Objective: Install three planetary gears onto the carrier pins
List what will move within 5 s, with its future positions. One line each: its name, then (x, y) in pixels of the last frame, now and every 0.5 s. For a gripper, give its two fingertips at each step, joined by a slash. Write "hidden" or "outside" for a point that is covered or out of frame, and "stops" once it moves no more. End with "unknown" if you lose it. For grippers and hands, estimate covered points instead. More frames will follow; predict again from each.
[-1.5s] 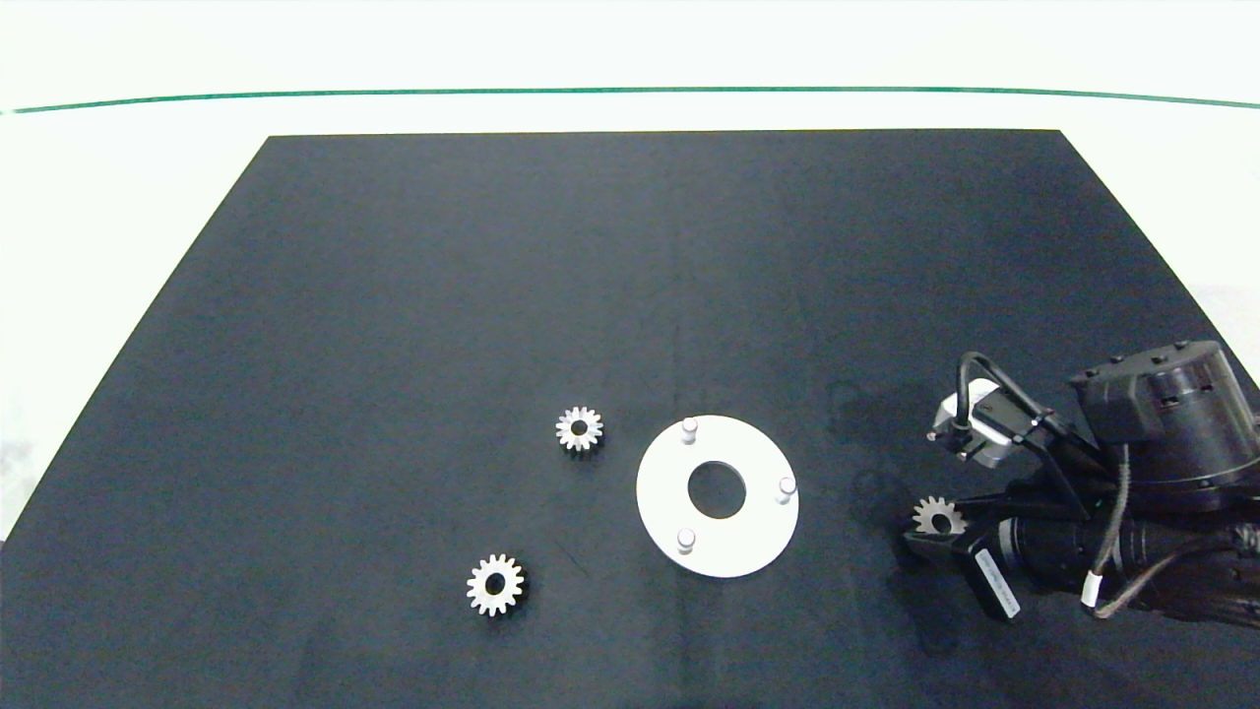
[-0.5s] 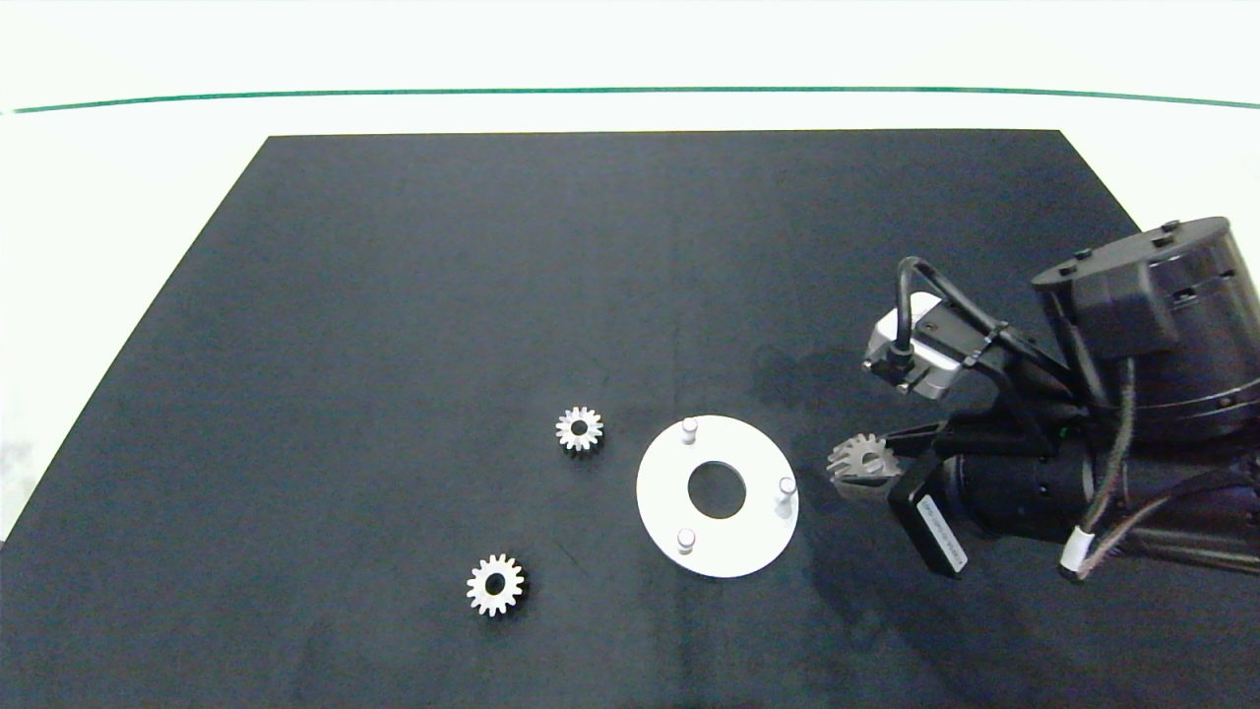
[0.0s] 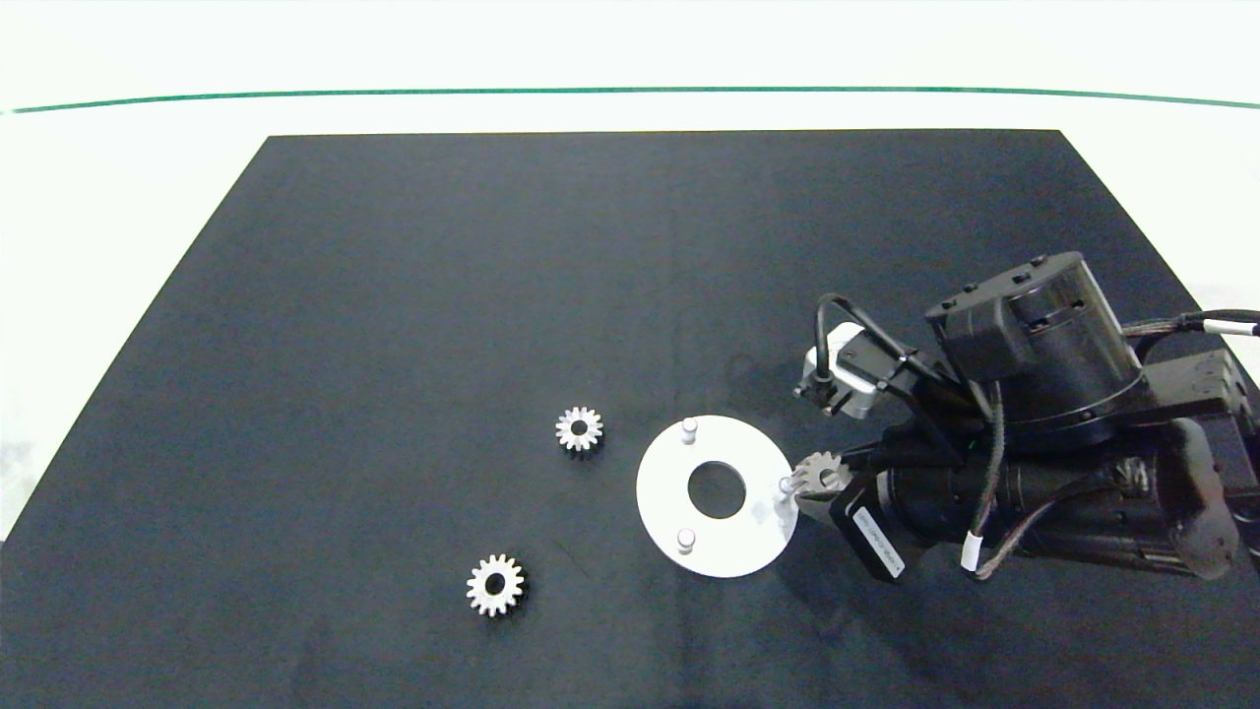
small silver gear: (819, 479) (808, 479) (798, 480) (787, 481) (783, 484) stops
robot's left gripper: outside outside outside outside outside outside outside (206, 616)/outside (374, 574)/(453, 684) (429, 562)/(505, 664) (453, 549)/(521, 635)
robot's right gripper: (818, 477)/(829, 466) (801, 477)/(812, 466) (793, 475)/(805, 465) (790, 479)/(801, 468) (749, 508)/(828, 436) (777, 509)/(861, 433) (1194, 526)/outside outside stops

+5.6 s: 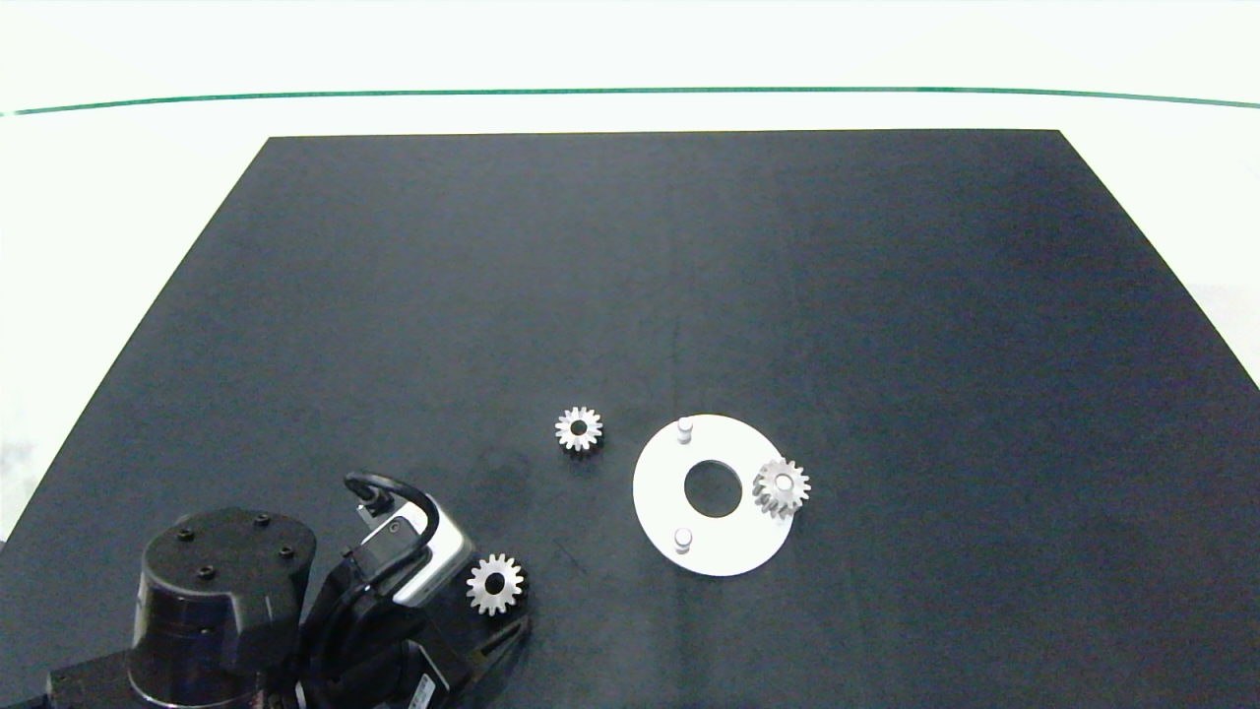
small silver gear: (496, 585) (496, 585) (496, 585) (498, 583) (498, 581) (535, 572) (576, 558) (606, 528) (650, 538) (668, 541) (685, 543)
robot's left gripper: (461, 554)/(515, 621) (472, 565)/(513, 617) (485, 567)/(516, 604) (493, 575)/(511, 597) (498, 578)/(507, 589) (532, 560)/(541, 571) (578, 550)/(587, 563) (609, 515)/(618, 528) (655, 535)/(665, 549) (724, 544)/(734, 559) (702, 528)/(712, 541)

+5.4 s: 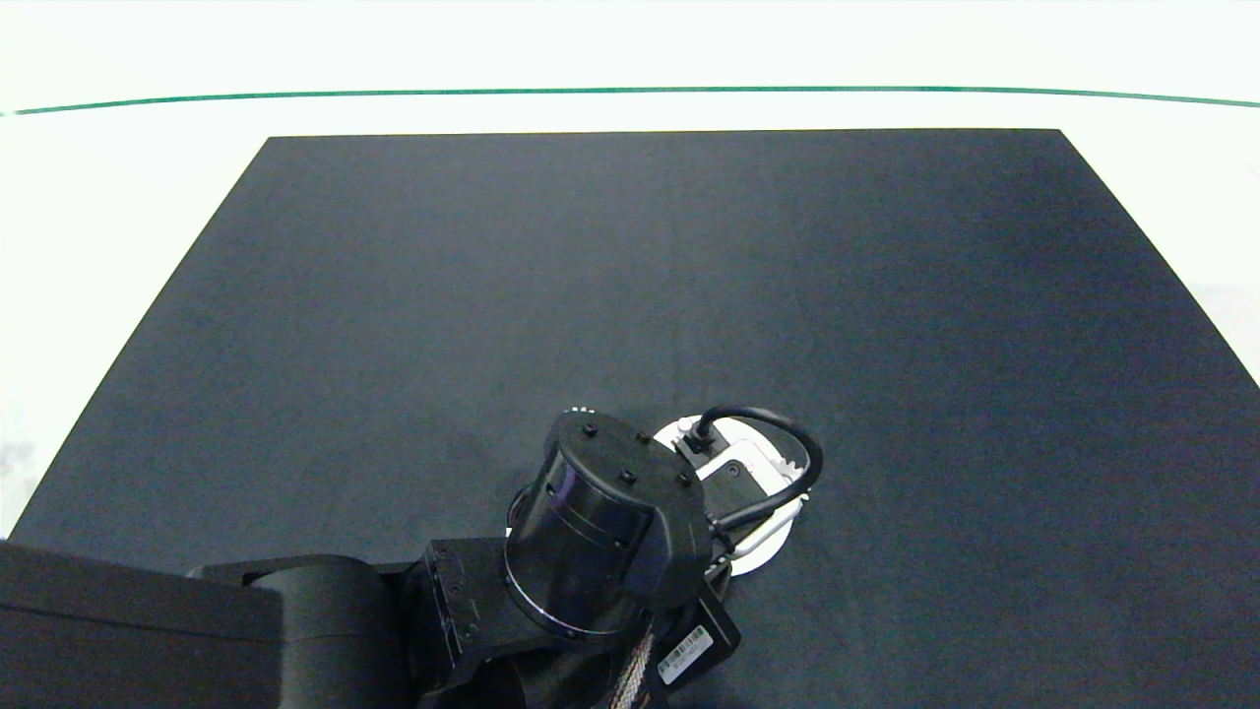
robot's left gripper: (696, 532)/(705, 545) (686, 533)/(695, 546) (681, 535)/(690, 548) (686, 531)/(695, 544) (690, 531)/(699, 543) (690, 533)/(699, 546) (688, 531)/(697, 544) (679, 526)/(688, 539) (643, 485)/(721, 596) (647, 476)/(727, 587) (603, 399)/(688, 500)

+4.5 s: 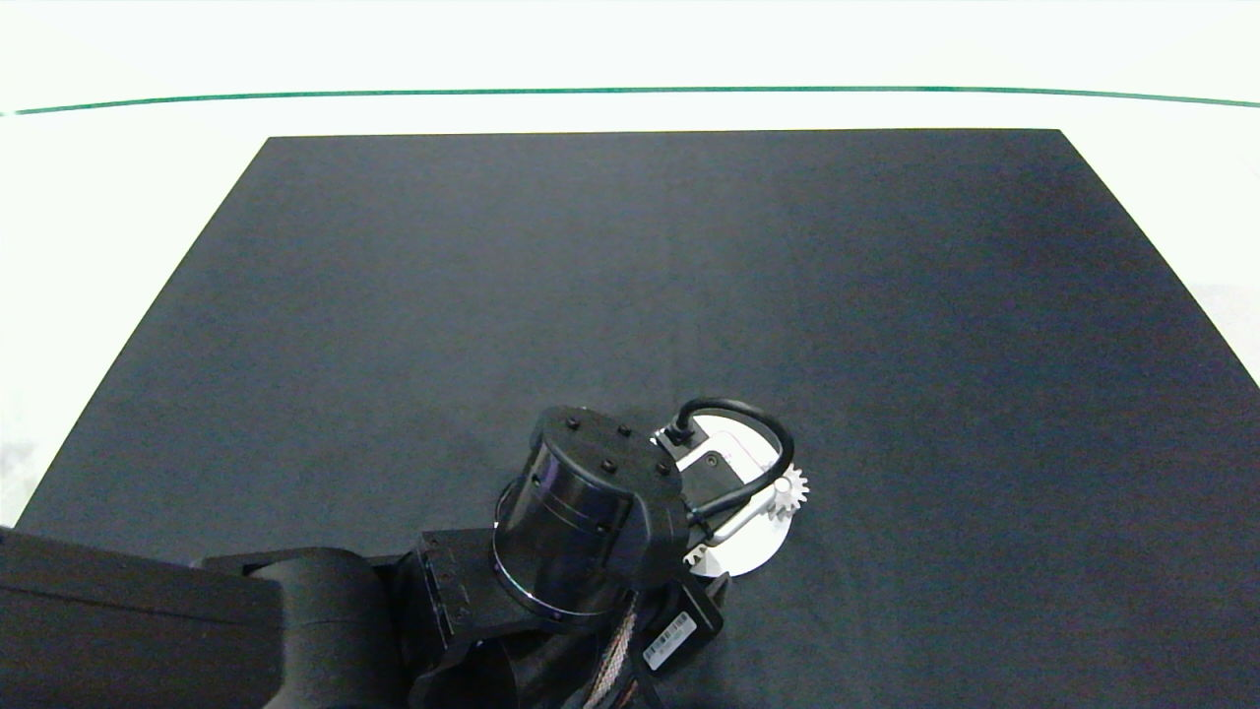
small silver gear: hidden hidden hidden (579, 429) (579, 429) (579, 429) (577, 428) (575, 427) (573, 425) (579, 422) (604, 420)
robot's left gripper: (648, 474)/(728, 585) (600, 396)/(685, 495) (562, 381)/(639, 460) (543, 386)/(616, 457) (542, 397)/(605, 457) (546, 409)/(597, 459) (557, 417)/(595, 455) (560, 419)/(588, 446) (565, 426)/(582, 442) (570, 430)/(578, 438) (601, 418)/(610, 427)

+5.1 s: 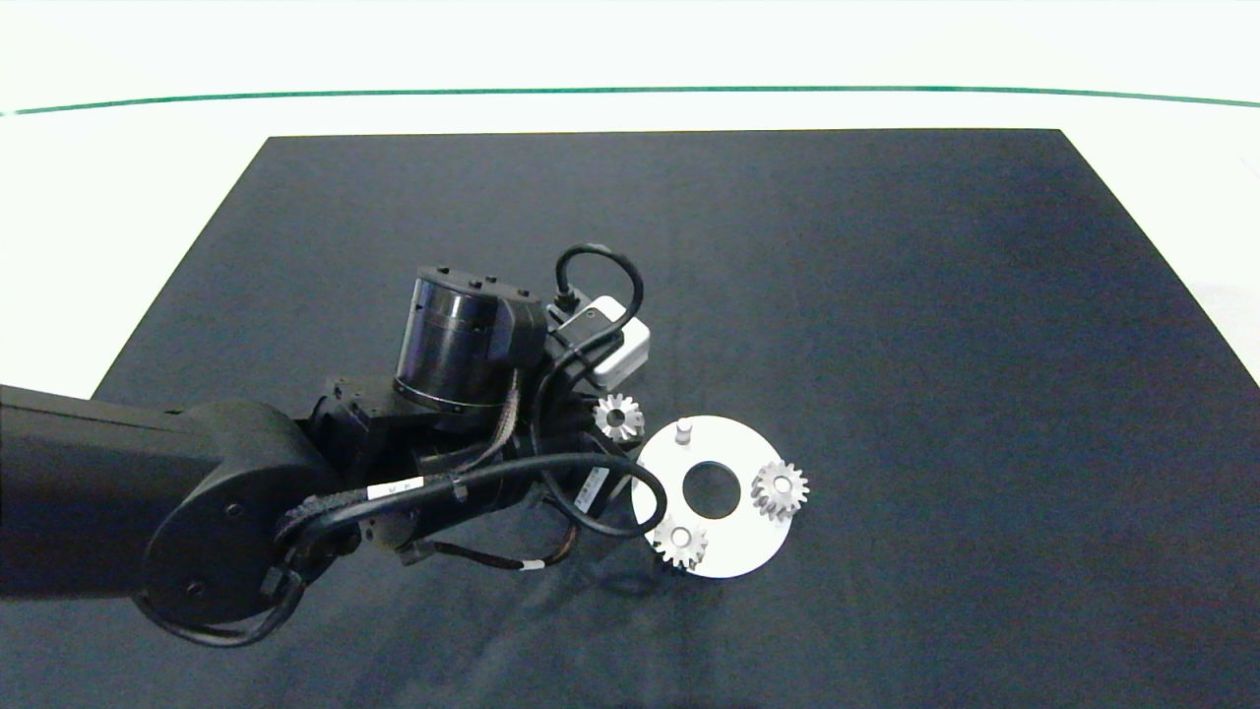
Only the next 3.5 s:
small silver gear: (618, 420) (670, 421) (683, 420) (687, 420) (687, 426) stops
robot's left gripper: (616, 422)/(624, 431) (665, 422)/(674, 432) (679, 422)/(688, 431) (683, 423)/(692, 432) (652, 392)/(727, 472) (626, 396)/(701, 481) (388, 357)/(480, 463) outside/(4, 577)

